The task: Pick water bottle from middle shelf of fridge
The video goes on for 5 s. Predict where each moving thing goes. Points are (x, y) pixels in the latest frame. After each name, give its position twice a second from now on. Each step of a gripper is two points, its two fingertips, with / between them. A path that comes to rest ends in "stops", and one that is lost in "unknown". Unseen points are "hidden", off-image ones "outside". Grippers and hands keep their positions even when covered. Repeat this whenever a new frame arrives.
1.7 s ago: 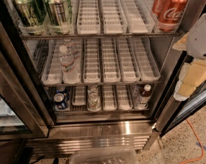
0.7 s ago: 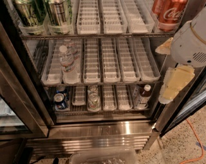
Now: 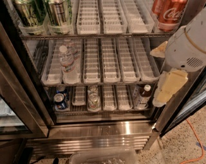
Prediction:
robot gripper with yellow fingers: (157, 105)/(151, 53) (133, 111)/(130, 60) (118, 114)/(116, 63) (109, 117)/(108, 66) (96, 122)/(99, 70) (75, 113)/(87, 66) (65, 112)/(81, 65) (58, 113)/(78, 67) (45, 113)/(73, 68) (43, 115)/(78, 73) (45, 107)/(84, 73)

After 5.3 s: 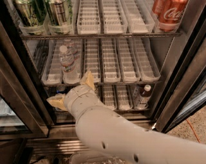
robot gripper with yellow fingers: (47, 100)/(89, 71) (53, 94)/(94, 69) (54, 92)/(96, 69) (54, 91)/(96, 68) (53, 88)/(96, 66) (52, 85)/(95, 64) (48, 82)/(91, 62) (52, 79)/(84, 64) (53, 77)/(82, 65) (55, 75)/(80, 65) (54, 73)/(81, 63)

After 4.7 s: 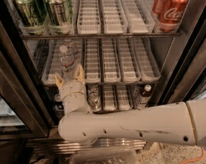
clear water bottle with white cap: (68, 65) (68, 65) (68, 65) (68, 65) (68, 65) (67, 65) (67, 64) (67, 62) (71, 59) (81, 58) (99, 58)
robot gripper with yellow fingers: (55, 74)/(80, 64) (53, 73)/(82, 62) (54, 71)/(82, 61) (57, 68)/(79, 61) (60, 67)/(76, 61) (61, 66)/(75, 61) (60, 65)/(75, 60) (60, 62)/(75, 57) (62, 59)/(79, 55) (71, 58)/(89, 55) (89, 60)/(106, 57)

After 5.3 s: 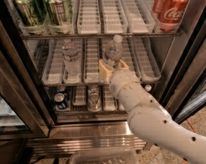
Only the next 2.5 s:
clear water bottle with white cap: (112, 59) (115, 62) (114, 64) (115, 73) (115, 85) (108, 94)
clear water bottle with white cap: (71, 57) (71, 58) (71, 60) (71, 61) (71, 62) (71, 63)
robot gripper with yellow fingers: (101, 61)/(118, 59) (105, 64)/(122, 62) (104, 67)/(121, 63) (104, 77)/(120, 73) (104, 89)/(120, 83) (98, 99)/(113, 91)

